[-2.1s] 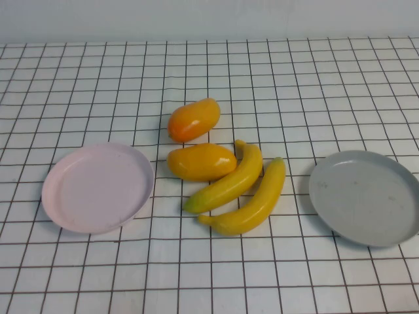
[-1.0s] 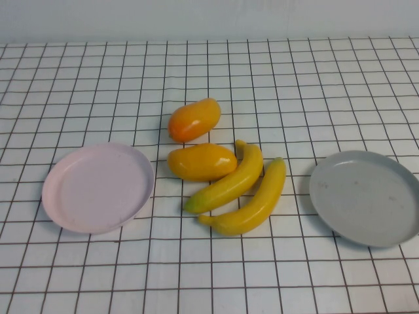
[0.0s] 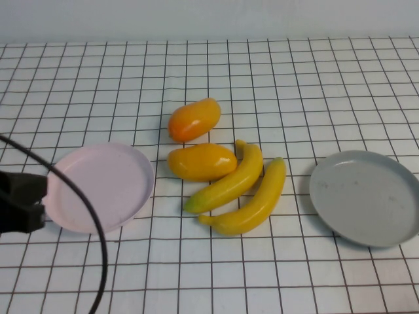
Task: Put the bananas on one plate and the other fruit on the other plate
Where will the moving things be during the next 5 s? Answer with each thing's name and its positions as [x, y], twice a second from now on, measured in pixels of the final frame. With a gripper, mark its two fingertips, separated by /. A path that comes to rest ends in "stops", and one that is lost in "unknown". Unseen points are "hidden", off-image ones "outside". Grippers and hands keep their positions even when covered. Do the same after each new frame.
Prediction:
yellow mango: [202, 162] [202, 162] [202, 162] [197, 145] [190, 117] [113, 142] [66, 171] [68, 177] [70, 182] [72, 183] [75, 183]
robot's left gripper: [35, 187]/[37, 187] [121, 145]/[158, 169] [179, 143]/[185, 180] [187, 149]/[193, 185] [176, 139]/[186, 165] [85, 146]/[113, 162] [45, 190]/[78, 195] [48, 190]/[88, 201] [111, 108]/[141, 134] [188, 107]/[209, 135] [188, 113]/[207, 140]

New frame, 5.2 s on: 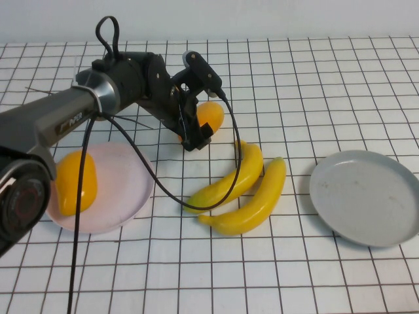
orange-red mango: [200, 123] [202, 124] [167, 122] [118, 138] [125, 174] [130, 179] stops
robot's left gripper: [187, 115]/[207, 142] [187, 118]/[207, 141] [175, 110]/[196, 130] [85, 153]/[119, 161] [111, 167]/[143, 173] [99, 157]/[139, 166] [56, 134]/[75, 135] [25, 165]/[25, 165] [34, 203]/[35, 203] outside outside

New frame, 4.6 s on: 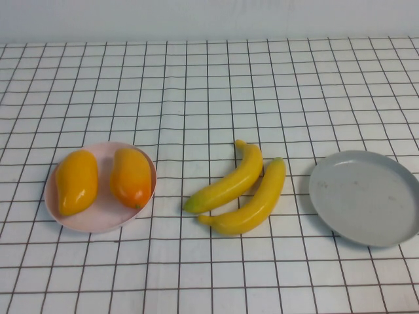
yellow banana: [254, 205] [254, 205] [254, 205] [254, 205] [254, 205] [254, 205] [254, 205] [254, 205] [254, 205] [254, 206] [264, 203]
robot's right gripper: outside outside outside outside outside outside outside [407, 220]/[407, 220] [343, 193]/[343, 193] [258, 181]/[289, 175] [255, 194]/[280, 192]

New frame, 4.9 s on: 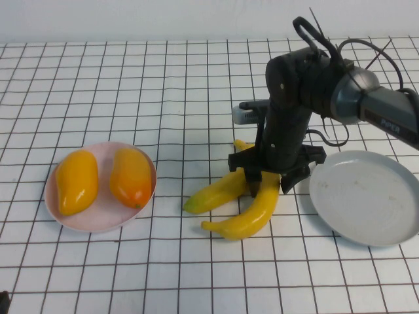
yellow banana: [256, 207] [298, 186] [339, 181] [377, 199] [385, 200] stops
greenish yellow banana: [230, 182] [228, 182] [227, 182] [227, 182] [227, 182] [227, 182] [229, 181] [297, 166] [355, 176] [366, 196] [361, 196]
robot's right gripper: [254, 193]/[281, 190] [259, 180]/[278, 177] [364, 163]/[385, 157] [383, 179]/[410, 171] [305, 133]/[329, 127] [234, 140]/[260, 138] [230, 162]/[251, 161] [262, 98]/[281, 91] [367, 166]/[386, 157] [343, 171]/[361, 163] [352, 173]/[369, 166]

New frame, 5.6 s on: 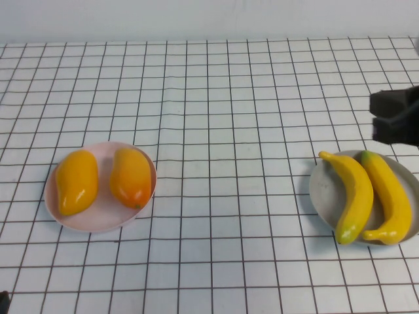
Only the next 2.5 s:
robot's right gripper: [375, 101]/[375, 101] outside outside outside outside outside

